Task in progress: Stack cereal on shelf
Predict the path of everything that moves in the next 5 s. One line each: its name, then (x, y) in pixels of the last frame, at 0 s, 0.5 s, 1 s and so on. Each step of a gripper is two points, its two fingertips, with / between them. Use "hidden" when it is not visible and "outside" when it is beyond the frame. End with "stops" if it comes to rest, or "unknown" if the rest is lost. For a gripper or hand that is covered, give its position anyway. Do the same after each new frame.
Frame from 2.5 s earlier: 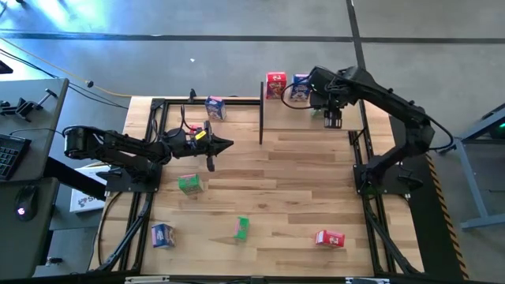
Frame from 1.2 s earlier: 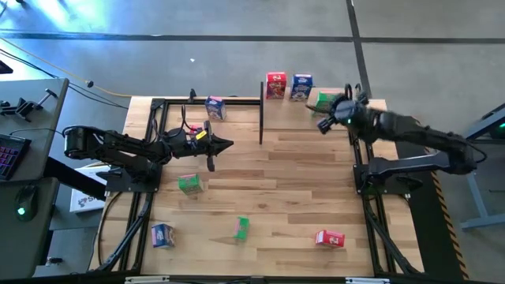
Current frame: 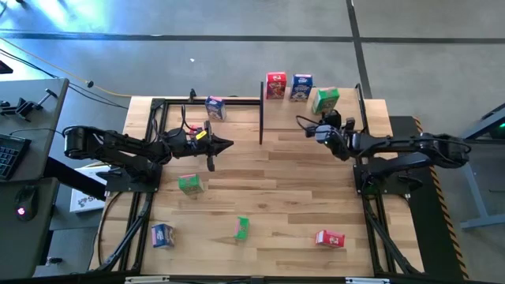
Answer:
robot's right gripper: (323, 114)/(323, 114) (319, 112)/(319, 112) (317, 109)/(317, 109) (318, 107)/(318, 107) (319, 106)/(319, 106) (321, 104)/(321, 104) (321, 102)/(321, 102) (318, 103)/(318, 103) (317, 102)/(317, 102) (310, 123)/(310, 123) (318, 120)/(318, 120)

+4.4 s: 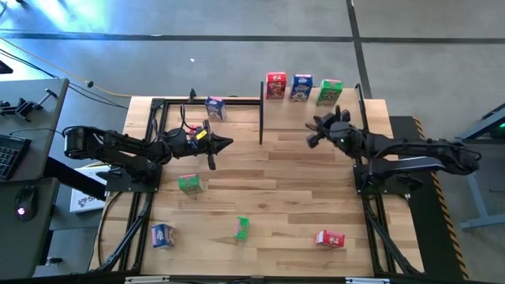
robot's left gripper: (234, 141)/(234, 141) (235, 143)/(235, 143) (235, 142)/(235, 142) (235, 141)/(235, 141) (235, 142)/(235, 142) (235, 142)/(235, 142) (235, 142)/(235, 142) (235, 143)/(235, 143) (233, 145)/(233, 145) (209, 141)/(209, 143) (201, 134)/(201, 145)
robot's right gripper: (313, 120)/(313, 120) (314, 125)/(314, 125) (326, 109)/(326, 109) (324, 102)/(324, 102) (323, 102)/(323, 102) (327, 105)/(327, 105) (329, 103)/(329, 103) (325, 107)/(325, 107) (306, 130)/(306, 130) (306, 141)/(306, 141) (306, 141)/(306, 141)

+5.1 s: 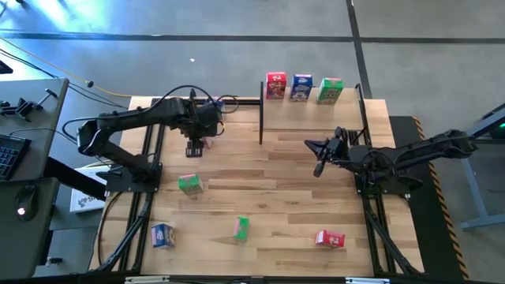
red cereal box: (201, 137) (201, 137) (202, 138) (202, 139) (203, 140) (216, 147) (233, 155) (249, 160) (256, 159) (249, 163) (245, 167)
robot's left gripper: (200, 131)/(200, 142) (201, 122)/(200, 134) (201, 125)/(200, 136) (198, 128)/(197, 139) (198, 134)/(197, 141) (212, 140)/(212, 147) (225, 153)/(225, 161) (244, 153)/(244, 160) (251, 152)/(252, 159) (250, 150)/(250, 160) (245, 148)/(245, 159)

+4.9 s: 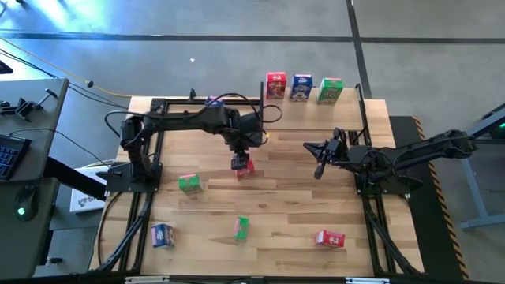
red cereal box: (245, 167) (245, 167) (245, 167) (245, 167) (245, 167) (245, 168) (244, 164) (249, 150) (264, 126) (276, 108) (275, 107)
robot's left gripper: (247, 150)/(247, 161) (239, 157)/(240, 167) (238, 159)/(241, 171) (238, 158)/(242, 172) (239, 159)/(243, 173) (238, 161)/(241, 175) (237, 162)/(239, 172) (242, 143)/(243, 152) (254, 117)/(256, 127) (265, 104)/(267, 114) (264, 103)/(266, 112)

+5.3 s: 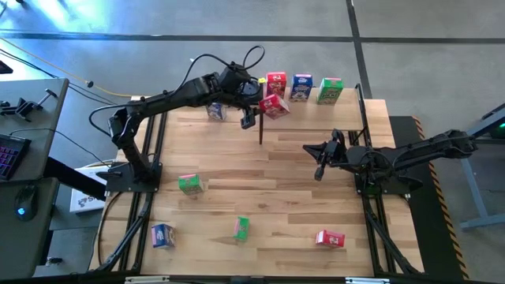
robot's left gripper: (263, 101)/(265, 111) (261, 94)/(263, 106) (265, 119)/(265, 120) (281, 123)/(281, 123) (280, 113)/(280, 113) (280, 113)/(280, 113) (274, 109)/(274, 109) (273, 109)/(273, 109) (267, 104)/(267, 104) (268, 101)/(268, 101) (275, 106)/(275, 106)

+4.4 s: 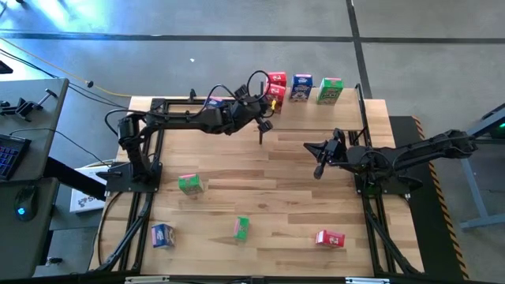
robot's left gripper: (266, 100)/(266, 100) (274, 107)/(274, 107) (275, 102)/(275, 102) (276, 102)/(276, 102) (278, 104)/(278, 105) (279, 104)/(279, 104) (279, 100)/(279, 100) (282, 115)/(282, 115) (252, 144)/(252, 144) (218, 119)/(218, 119) (211, 102)/(214, 109)
robot's right gripper: (304, 144)/(304, 144) (305, 144)/(305, 144) (305, 144)/(305, 144) (304, 144)/(304, 144) (304, 144)/(304, 144) (304, 144)/(305, 144) (305, 144)/(305, 144) (305, 145)/(305, 145) (297, 148)/(297, 148) (289, 149)/(289, 149) (289, 150)/(289, 150)

